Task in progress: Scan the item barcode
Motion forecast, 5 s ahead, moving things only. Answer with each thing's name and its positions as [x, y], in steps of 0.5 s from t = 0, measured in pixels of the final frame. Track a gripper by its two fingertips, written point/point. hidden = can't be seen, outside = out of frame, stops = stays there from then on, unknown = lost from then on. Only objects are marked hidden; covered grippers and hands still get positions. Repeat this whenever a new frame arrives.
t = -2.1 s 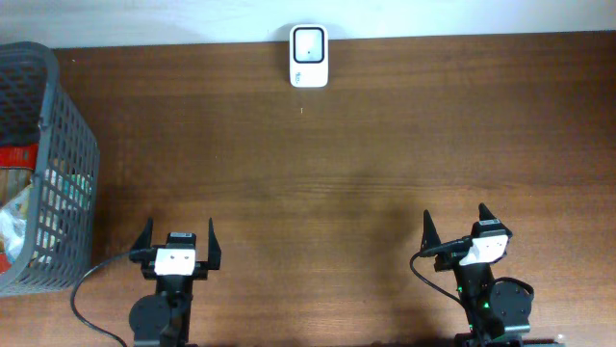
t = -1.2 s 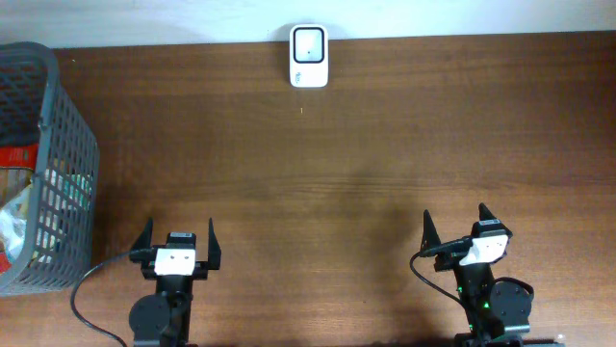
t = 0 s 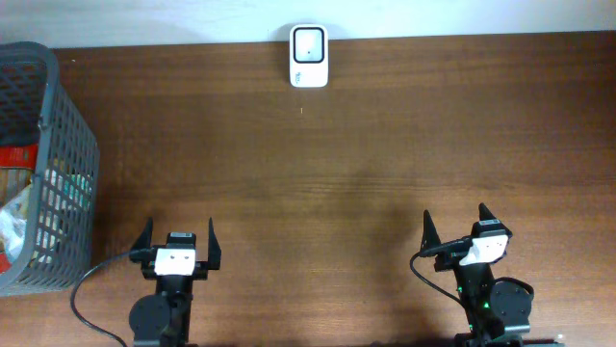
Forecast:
pale yellow snack bag: [13, 220] [13, 220] [13, 220] [13, 220] [13, 220] [13, 220] [13, 220] [13, 220] [13, 220] [4, 207] [49, 133]
robot's left gripper: [153, 218]/[208, 220] [151, 215]/[207, 217] [135, 172]/[198, 179] [143, 93]/[206, 108] [109, 87]/[170, 85] outside outside outside/[16, 204] [4, 253]/[26, 227] outside [28, 105]/[28, 105]

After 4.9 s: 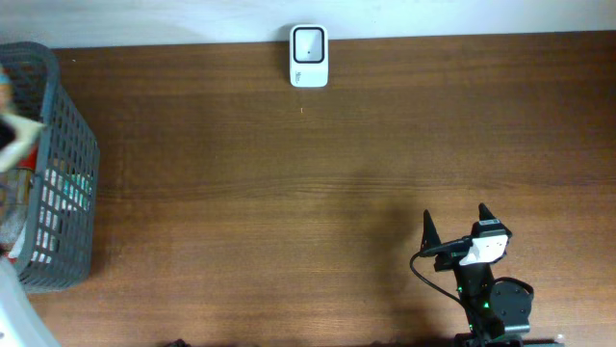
pale yellow snack bag: [6, 130] [219, 143] [298, 200] stops
white tube with gold cap: [52, 212] [52, 212] [52, 212] [52, 212] [52, 212] [52, 212] [52, 212] [51, 211] [45, 207] [42, 168] [54, 79]
robot's left gripper: outside [218, 146]/[218, 146] [285, 189]/[299, 189] [215, 103]/[270, 97] outside outside/[9, 174] outside/[38, 192] [21, 231]/[66, 215] [39, 225]/[48, 222] [19, 179]/[21, 178] [45, 70]/[49, 69]

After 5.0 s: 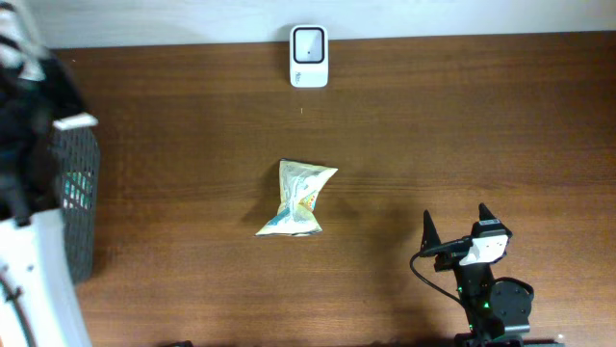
white tube with gold cap: [54, 79] [218, 164] [251, 173] stops
small teal tissue pack: [75, 190] [75, 190] [75, 190] [75, 190] [75, 190] [75, 190] [75, 190] [38, 159] [60, 119] [178, 136] [224, 183]
robot's left gripper: [45, 70]/[49, 69] [218, 172]/[221, 172] [232, 184]/[257, 179] [157, 90]/[197, 79] outside [30, 196]/[59, 172] [62, 199]/[79, 185] [64, 187]/[65, 187] outside [192, 135]/[192, 135] [210, 185]/[222, 182]

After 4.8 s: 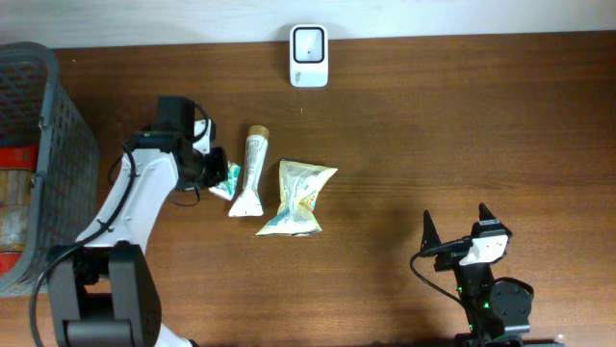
robot's left gripper: [219, 176]/[220, 176] [197, 183]/[230, 175] [66, 71]/[117, 55] outside outside/[30, 186] outside/[25, 181] outside/[41, 196] outside/[30, 193] outside/[30, 189] [4, 193]/[7, 192] outside

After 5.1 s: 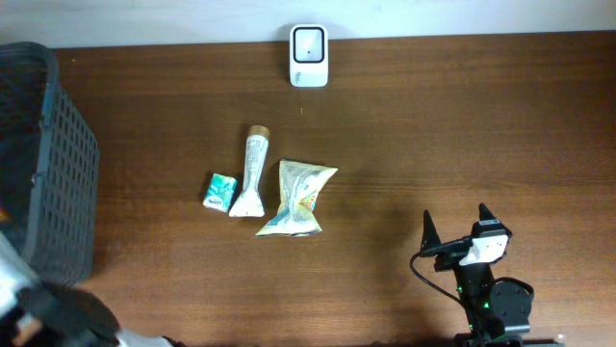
white tube with gold cap: [251, 173] [251, 173] [251, 173] [251, 173] [269, 173] stops
small teal tissue pack: [220, 192] [220, 192] [220, 192] [220, 192] [244, 192] stops
orange spaghetti packet: [0, 210] [74, 92] [147, 146] [194, 182] [217, 187] stops
robot's left gripper: outside [64, 59]/[70, 59] [184, 145]/[187, 145] [191, 159]/[194, 159] [208, 165]/[245, 160] [145, 113]/[194, 107] [33, 111]/[99, 95] stops
robot's right gripper: [428, 212]/[478, 205] [428, 212]/[478, 205] [428, 212]/[478, 205] [428, 212]/[478, 205] [428, 212]/[478, 205] [428, 212]/[478, 205] [428, 212]/[478, 205] [428, 212]/[478, 205] [410, 217]/[457, 196] [391, 167]/[429, 152] [298, 180]/[313, 173]

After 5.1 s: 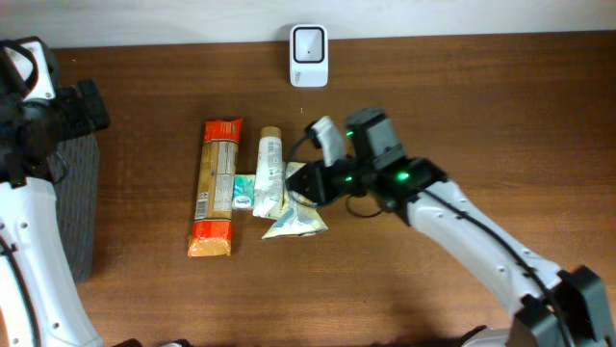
pale yellow snack bag: [301, 200] [310, 207] [322, 200] [325, 200] [322, 204] [311, 216] [312, 217] [309, 223] [306, 230] [323, 212] [354, 180]
robot's right gripper: [286, 186]/[292, 183] [304, 234]/[305, 234] [339, 216]/[348, 214] [351, 176]/[390, 173] [336, 186]/[362, 187] [315, 197]/[331, 201] [341, 175]/[366, 181] [319, 213]/[344, 212] [321, 213]/[328, 214] [359, 176]/[359, 176] [388, 143]/[388, 143]

